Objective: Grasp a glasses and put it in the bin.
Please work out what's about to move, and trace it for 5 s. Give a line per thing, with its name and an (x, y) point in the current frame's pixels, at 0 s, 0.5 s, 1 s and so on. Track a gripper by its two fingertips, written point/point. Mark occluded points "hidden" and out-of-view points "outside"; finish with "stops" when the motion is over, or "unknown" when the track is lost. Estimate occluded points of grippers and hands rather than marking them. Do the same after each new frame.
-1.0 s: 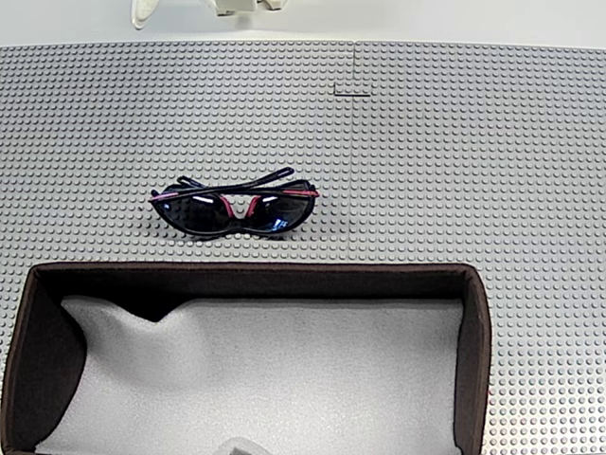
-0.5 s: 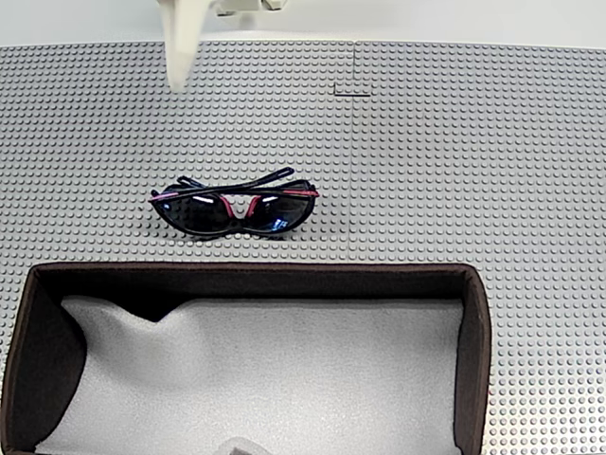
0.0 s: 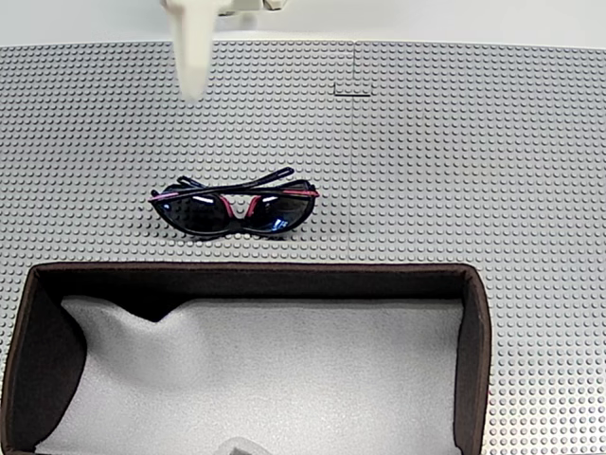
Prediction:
black and pink sunglasses: (235, 207) (235, 207) (235, 207) (236, 205) (228, 199) (203, 191) (183, 183) (171, 226) (157, 303) (159, 365) (316, 395)
white robot gripper: (191, 100)/(192, 97) (219, 172)/(218, 164) (228, 179)/(226, 169) (238, 198)/(235, 183) (229, 201)/(227, 184) (200, 181)/(199, 170) (174, 167)/(175, 160) (168, 220)/(166, 210) (168, 304)/(161, 289) (176, 352)/(162, 345) (155, 318)/(137, 312)

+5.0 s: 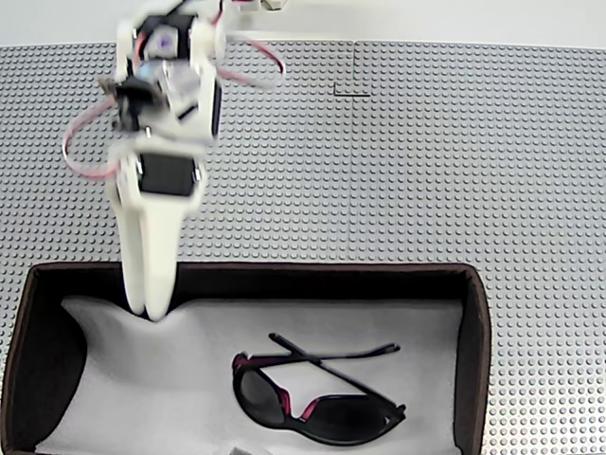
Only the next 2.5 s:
black and pink sunglasses: (316, 395) (273, 415) (281, 411) stops
white robot gripper: (155, 318)/(137, 312) outside outside (165, 48)/(160, 43) (179, 76)/(177, 71) (183, 83)/(180, 78)

